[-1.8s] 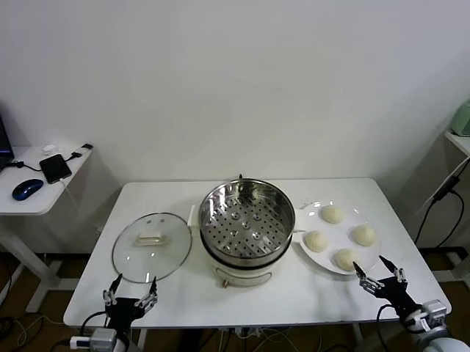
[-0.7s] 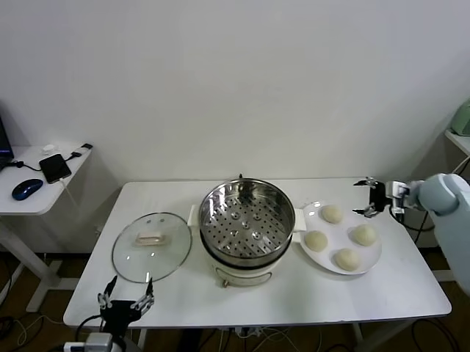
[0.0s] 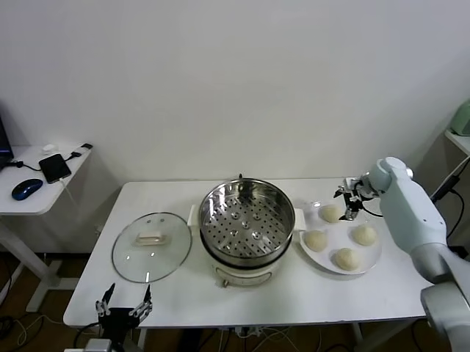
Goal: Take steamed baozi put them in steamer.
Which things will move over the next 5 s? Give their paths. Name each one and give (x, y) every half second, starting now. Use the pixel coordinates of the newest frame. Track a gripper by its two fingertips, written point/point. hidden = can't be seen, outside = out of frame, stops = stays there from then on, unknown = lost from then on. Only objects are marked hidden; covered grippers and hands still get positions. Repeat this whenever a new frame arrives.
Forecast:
white baozi: (331, 213) (331, 213) (331, 213) (333, 207) (335, 200) (318, 195) (287, 192) (256, 188) (244, 197) (242, 201) (241, 202)
robot's left gripper: (113, 285)/(147, 285) (112, 286)/(146, 287) (114, 286)/(148, 287) (115, 288)/(149, 289) (119, 287)/(153, 288) (117, 279)/(151, 280) (115, 274)/(150, 275) stops
robot's right gripper: (333, 201)/(337, 223) (330, 203)/(334, 224) (331, 205)/(335, 227) (334, 208)/(336, 225) (337, 201)/(339, 215) (313, 165)/(316, 179) (258, 157)/(269, 170) (245, 186)/(261, 193) (238, 199)/(254, 204) (233, 200)/(249, 206) (233, 198)/(258, 207)

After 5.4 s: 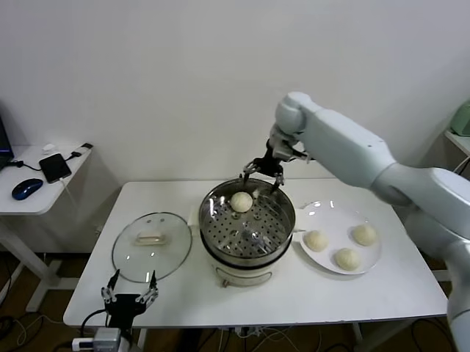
white baozi: (316, 241) (316, 241) (316, 241) (316, 241) (316, 241) (316, 241) (316, 239) (319, 225) (312, 199) (266, 194) (231, 211)
robot's right gripper: (251, 183)/(277, 195) (294, 166)/(308, 190) (321, 201)/(328, 225) (318, 224)/(324, 247) (316, 231)/(321, 254) (315, 231)/(320, 253) (316, 235)/(320, 252) (324, 220)/(328, 237) (316, 189)/(320, 208) (262, 186)/(265, 204) (228, 207)/(230, 225)

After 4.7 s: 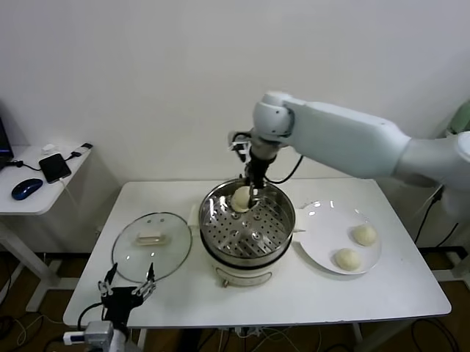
white baozi: (244, 197) (222, 221) (220, 224) (218, 227) stops
white baozi: (347, 259) (347, 259) (347, 259) (347, 259) (347, 259) (347, 259) (347, 259) (347, 259) (346, 258) (344, 247) (328, 217)
robot's left gripper: (116, 265)/(151, 264) (118, 262)/(153, 261) (121, 261)/(155, 261) (124, 262)/(158, 262) (126, 262)/(160, 262) (131, 271)/(165, 271) (131, 276)/(165, 276) (132, 277)/(165, 277) (132, 276)/(165, 276) (133, 275)/(166, 275) (130, 271)/(163, 270)
robot's right gripper: (244, 194)/(247, 213) (224, 215)/(227, 233) (220, 220)/(222, 239) (228, 207)/(231, 231) (299, 191)/(306, 216) (335, 218)/(344, 243) (344, 239)/(353, 264) (343, 248)/(353, 273) (343, 250)/(351, 272) (345, 248)/(350, 264) (326, 206)/(332, 221)

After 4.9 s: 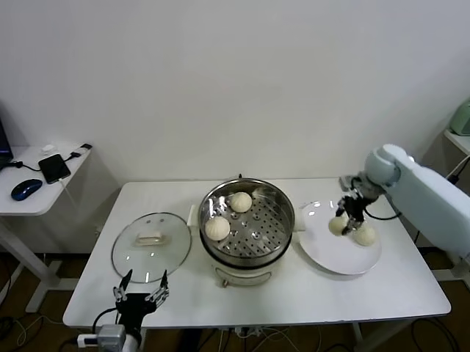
white baozi: (339, 226) (287, 183) (257, 206) (249, 229) (246, 244) stops
robot's left gripper: (131, 272)/(165, 272) (125, 266)/(159, 266) (126, 262)/(161, 262) (125, 262)/(160, 262) (125, 262)/(160, 262) (130, 262)/(164, 262) (131, 263)/(166, 263) (138, 267)/(171, 267) (138, 272)/(171, 272) (135, 273)/(168, 273) (134, 275)/(166, 274)
robot's right gripper: (334, 218)/(340, 233) (281, 180)/(291, 195) (248, 205)/(267, 212) (235, 236)/(255, 238) (237, 249)/(256, 249) (234, 237)/(264, 239) (275, 194)/(298, 214) (344, 192)/(356, 217) (362, 211)/(370, 234) (361, 224)/(370, 247) (362, 227)/(370, 249)

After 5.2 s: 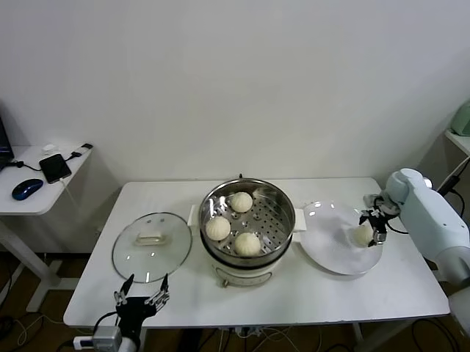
white baozi: (363, 235) (363, 232) (365, 225) (335, 191) (288, 189) (275, 197) (271, 205) (267, 213) stops
robot's left gripper: (132, 276)/(165, 275) (132, 276)/(165, 275) (133, 275)/(166, 274) (129, 268)/(162, 267) (122, 262)/(155, 261) (116, 259)/(150, 257) (117, 258)/(151, 256) (116, 258)/(150, 256) (116, 251)/(150, 248) (118, 234)/(152, 231) (112, 226)/(146, 227)
robot's right gripper: (361, 226)/(369, 249) (361, 227)/(368, 248) (364, 225)/(369, 239) (338, 185)/(342, 200) (286, 182)/(289, 198) (267, 200)/(269, 215) (266, 207)/(268, 222) (267, 202)/(270, 224) (269, 185)/(269, 210) (286, 150)/(272, 172) (341, 162)/(316, 168)

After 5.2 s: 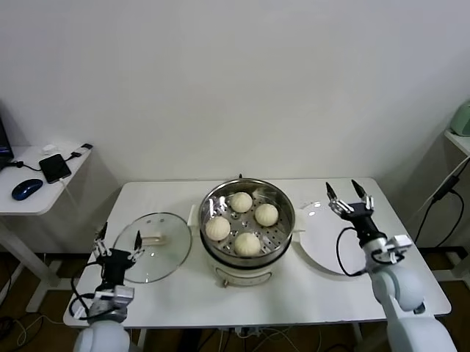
glass lid with white handle: (151, 247) (151, 247) (151, 247) (151, 247) (151, 247) (151, 247) (151, 247) (151, 246) (149, 246) (139, 243) (128, 238)
robot's left gripper: (106, 224)/(139, 230) (125, 224)/(138, 241) (134, 227)/(141, 245) (138, 225)/(144, 243) (139, 222)/(145, 240) (139, 217)/(146, 235) (139, 215)/(147, 231) (142, 222)/(147, 232) (144, 227)/(145, 229) (129, 224)/(130, 226) (115, 209)/(116, 211)
robot's right gripper: (355, 182)/(329, 183) (376, 211)/(350, 208) (379, 221)/(352, 215) (380, 224)/(353, 219) (381, 228)/(354, 222) (381, 229)/(355, 223) (382, 231)/(355, 224) (383, 233)/(357, 226) (383, 232)/(356, 225) (382, 231)/(356, 224) (379, 228)/(353, 221)

